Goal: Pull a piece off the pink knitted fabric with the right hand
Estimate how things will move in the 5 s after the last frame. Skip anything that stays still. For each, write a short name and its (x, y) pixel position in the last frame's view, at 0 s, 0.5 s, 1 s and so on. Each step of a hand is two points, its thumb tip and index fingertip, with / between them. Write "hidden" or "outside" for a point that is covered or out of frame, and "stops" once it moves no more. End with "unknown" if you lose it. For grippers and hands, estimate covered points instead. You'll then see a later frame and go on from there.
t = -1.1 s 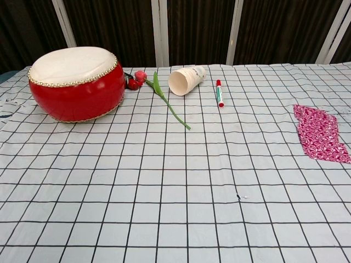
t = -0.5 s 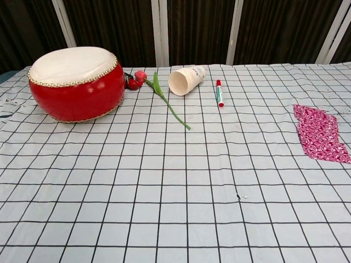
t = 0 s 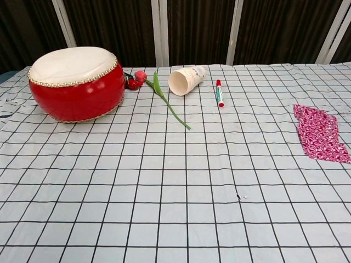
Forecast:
pink patterned fabric piece: (327, 151) (327, 151) (327, 151) (327, 151) (327, 153) (329, 162) (334, 179) (333, 183) stops
pink patterned fabric piece: (322, 148) (322, 148) (322, 148) (322, 148) (322, 148) (322, 148) (322, 148) (322, 148) (322, 148) (322, 148) (311, 150)
right robot hand: outside outside outside (350, 162)/(336, 139) (350, 166)/(328, 149) (350, 176)/(329, 162) (350, 195)/(335, 179) (350, 175)/(329, 157) (350, 163)/(330, 148) (350, 162)/(321, 146) (342, 165)/(308, 148)

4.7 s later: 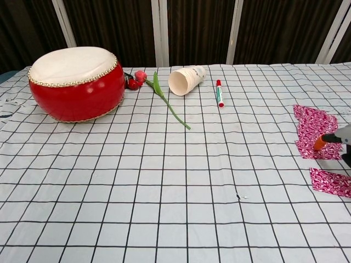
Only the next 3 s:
pink patterned fabric piece: (318, 150) (305, 150) (285, 153) (272, 156) (261, 158) stops
right robot hand: (349, 164)/(316, 148) (338, 166)/(303, 148) (319, 169)/(282, 151) (306, 168)/(269, 147) (301, 159)/(263, 137) (321, 136)/(298, 110) outside

